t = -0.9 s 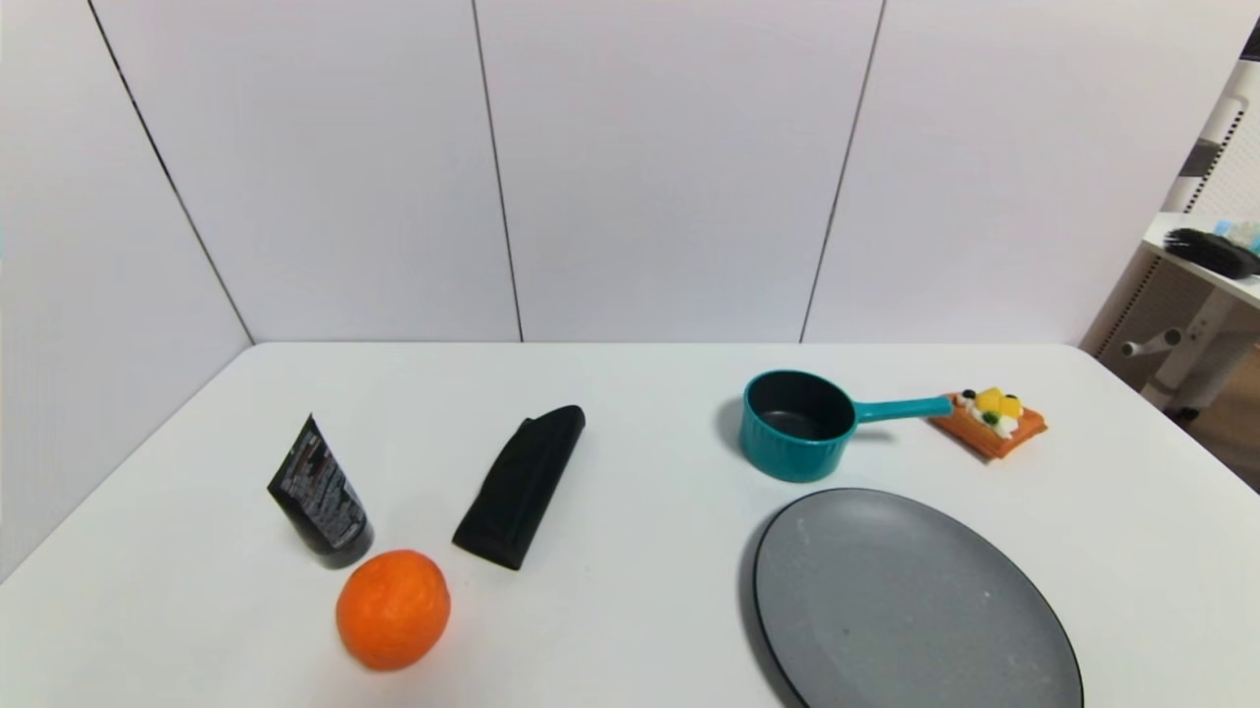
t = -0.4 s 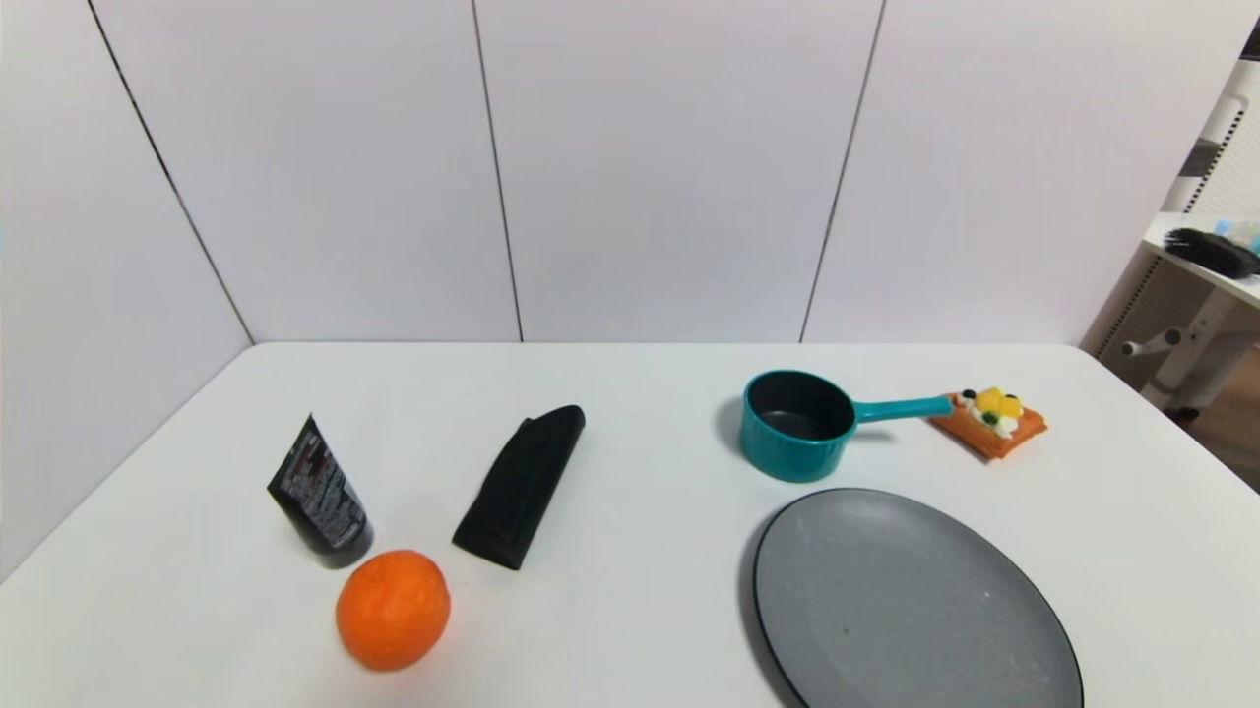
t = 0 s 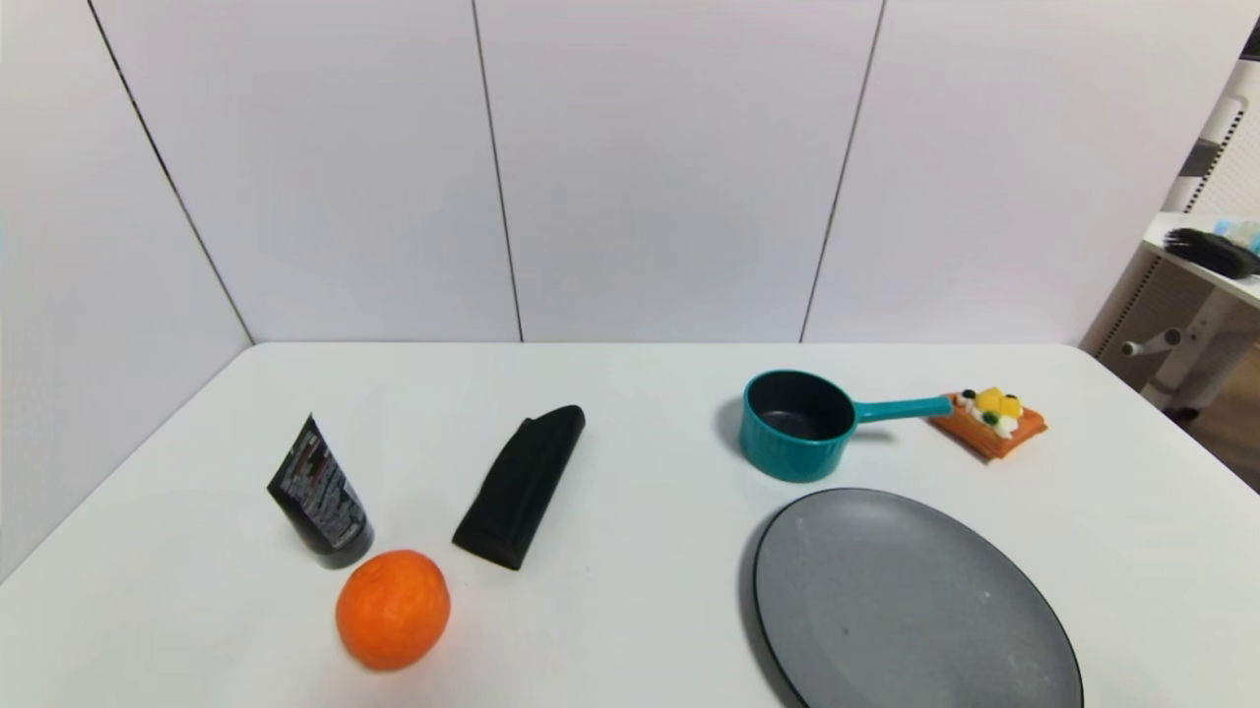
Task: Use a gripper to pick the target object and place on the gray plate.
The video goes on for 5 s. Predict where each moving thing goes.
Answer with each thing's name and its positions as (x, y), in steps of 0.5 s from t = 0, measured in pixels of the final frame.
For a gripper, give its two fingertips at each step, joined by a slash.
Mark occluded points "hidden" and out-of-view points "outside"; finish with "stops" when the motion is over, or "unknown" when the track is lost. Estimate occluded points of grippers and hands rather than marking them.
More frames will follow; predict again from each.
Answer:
teal saucepan: (813, 423) (813, 423) (813, 423) (813, 423) (813, 423) (814, 423) (815, 424) (816, 423) (810, 411) (812, 346) (869, 320)
robot's right gripper: outside outside (1009, 149)/(1101, 109) (820, 302)/(856, 231) (750, 412)/(774, 343) (755, 449)/(783, 384) (753, 471)/(774, 403) (758, 468)/(770, 421) (764, 440)/(765, 435) (771, 376)/(773, 372) (814, 309)/(816, 304)

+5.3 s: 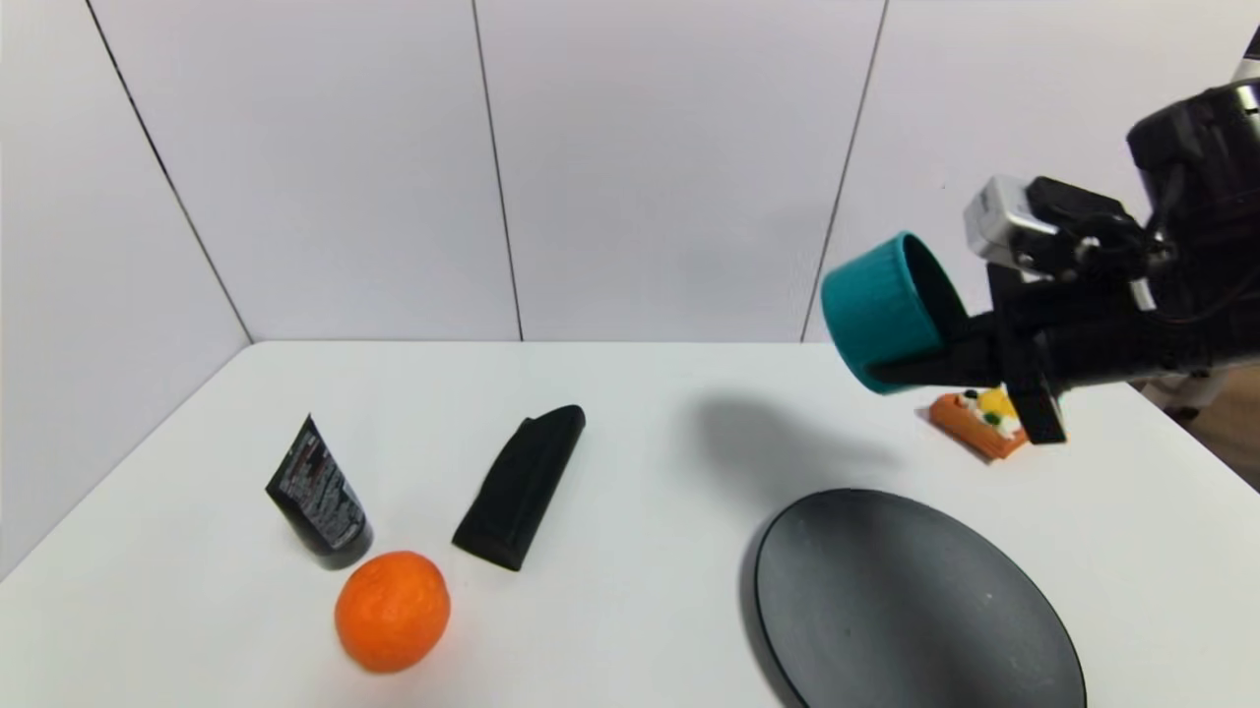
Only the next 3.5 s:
teal saucepan: (904, 317) (990, 470) (959, 518) (919, 558) (902, 555) (892, 547) stops
robot's right gripper: (872, 359)/(872, 352) (988, 543)/(986, 533) (982, 622)/(977, 613) (977, 618)/(942, 560) (976, 527)/(940, 418) (1067, 309)/(1125, 238) (1236, 546)/outside outside

